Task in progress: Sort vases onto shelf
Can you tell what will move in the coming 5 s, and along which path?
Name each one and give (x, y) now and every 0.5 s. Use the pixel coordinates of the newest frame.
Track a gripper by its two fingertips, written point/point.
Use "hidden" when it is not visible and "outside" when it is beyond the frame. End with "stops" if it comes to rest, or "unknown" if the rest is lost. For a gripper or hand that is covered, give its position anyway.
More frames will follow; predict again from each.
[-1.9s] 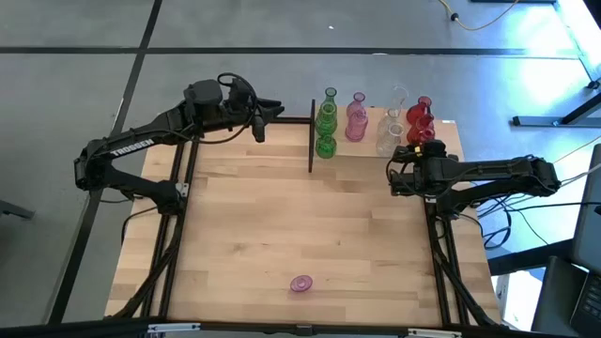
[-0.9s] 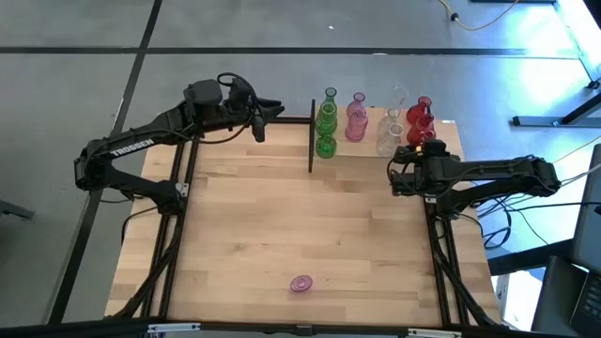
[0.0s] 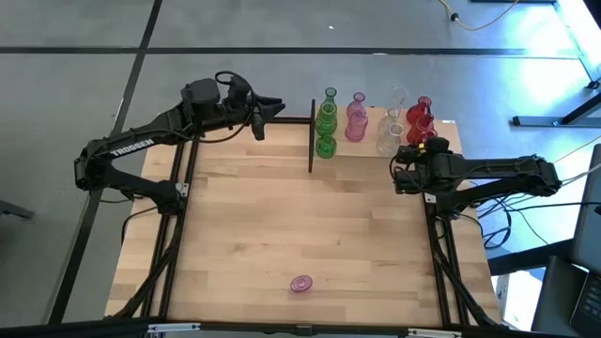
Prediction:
robot's left gripper: (282, 101)/(285, 105) (282, 101)/(285, 105) (282, 101)/(285, 105) (280, 111)/(283, 115) (279, 113)/(282, 118) (298, 122)/(301, 126) (283, 102)/(287, 106) stops
robot's right gripper: (414, 142)/(433, 145) (414, 144)/(433, 148) (408, 159)/(426, 162) (401, 183)/(415, 184) (403, 178)/(404, 178) (409, 173)/(409, 173) (416, 159)/(416, 159) (419, 152)/(419, 152) (419, 151)/(419, 151) (419, 152)/(419, 152) (405, 161)/(405, 161)

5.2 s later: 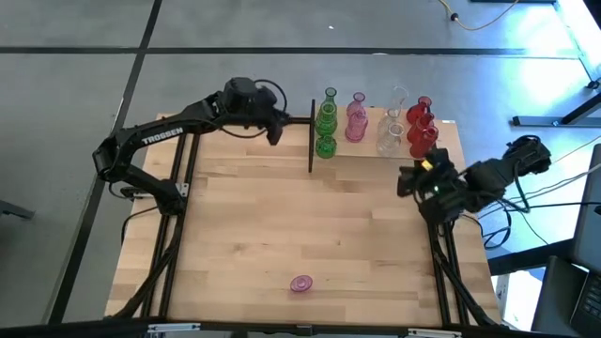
small pink glass vase: (301, 284) (301, 284) (301, 284) (301, 284) (301, 284) (303, 281) (309, 275) (314, 270) (328, 263) (345, 255) (362, 247)
robot's left gripper: (289, 115)/(292, 119) (285, 186)/(282, 190) (289, 233)/(288, 236) (303, 274)/(302, 283) (307, 272)/(308, 285) (301, 278)/(303, 292) (299, 286)/(301, 298) (309, 265)/(311, 274) (321, 242)/(324, 250) (343, 226)/(345, 235) (357, 232)/(357, 241)
robot's right gripper: (401, 167)/(401, 167) (389, 201)/(389, 201) (382, 214)/(383, 212) (383, 228)/(390, 214) (389, 226)/(396, 212) (390, 229)/(397, 214) (390, 229)/(397, 215) (387, 228)/(395, 214) (387, 228)/(394, 214) (384, 231)/(391, 216) (388, 255)/(391, 236)

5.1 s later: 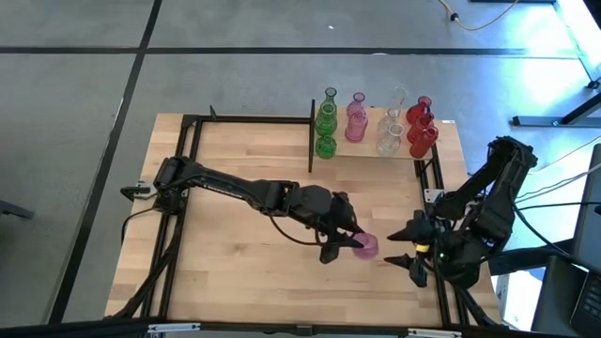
small pink glass vase: (365, 246) (369, 247) (373, 247) (373, 243) (372, 223) (370, 200) (364, 185) (355, 165) (357, 155) (359, 147) (358, 145)
robot's left gripper: (362, 234)/(361, 243) (367, 238)/(365, 247) (371, 234)/(369, 244) (371, 231)/(369, 240) (375, 212)/(374, 222) (352, 130)/(354, 141) (282, 101)/(289, 111) (253, 95)/(260, 105) (259, 105)/(264, 115) (262, 124)/(266, 134) (271, 125)/(275, 134)
robot's right gripper: (386, 258)/(388, 239) (381, 262)/(383, 242) (375, 258)/(376, 237) (370, 249)/(371, 239) (368, 232)/(371, 223) (371, 210)/(375, 201) (350, 191)/(358, 186) (349, 165)/(358, 164) (353, 151)/(362, 151) (356, 145)/(365, 145) (354, 144)/(362, 144)

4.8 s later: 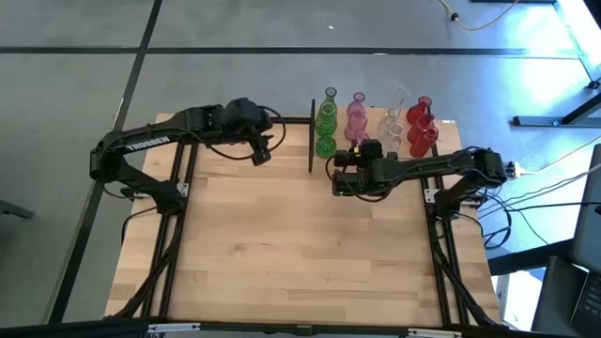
robot's right gripper: (356, 142)/(365, 142) (351, 145)/(360, 146) (350, 146)/(359, 146) (351, 143)/(360, 144) (352, 142)/(361, 143) (351, 141)/(362, 143) (351, 142)/(362, 143) (351, 144)/(363, 145) (350, 144)/(366, 145) (349, 149)/(366, 150) (348, 165)/(365, 166)

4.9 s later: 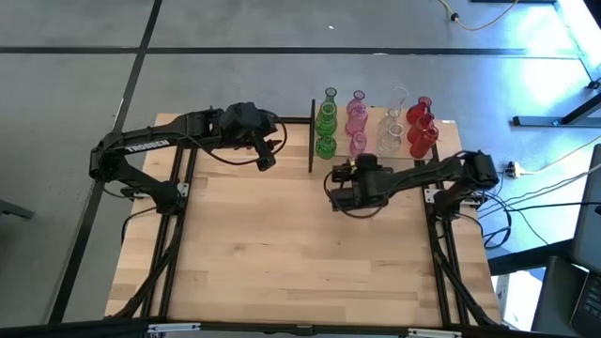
robot's left gripper: (277, 132)/(281, 141) (278, 134)/(282, 143) (287, 135)/(289, 144) (231, 98)/(233, 107) (212, 120)/(213, 127) (203, 126)/(203, 132) (203, 125)/(203, 131) (200, 120)/(201, 125) (199, 118)/(200, 122) (203, 125)/(206, 128) (225, 152)/(227, 156)
robot's right gripper: (349, 160)/(366, 160) (356, 185)/(374, 184) (374, 168)/(387, 161) (419, 145)/(420, 144) (420, 146)/(420, 146) (418, 159)/(418, 159) (418, 148)/(418, 148) (412, 138)/(412, 138) (409, 156)/(409, 156) stops

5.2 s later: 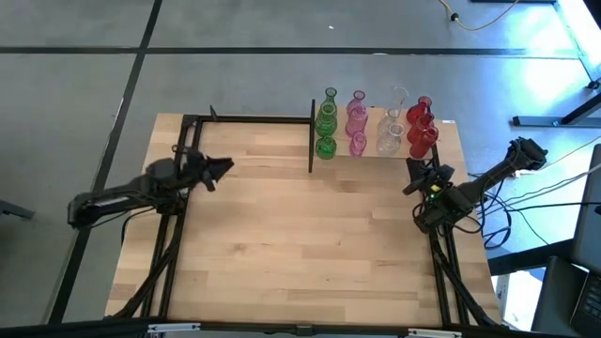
robot's left gripper: (232, 158)/(234, 162) (241, 172)/(242, 177) stops
robot's right gripper: (407, 160)/(407, 160) (402, 167)/(402, 167) (398, 186)/(398, 186) (396, 192)/(396, 192) (394, 194)/(394, 194) (394, 226)/(394, 226) (389, 213)/(389, 213) stops

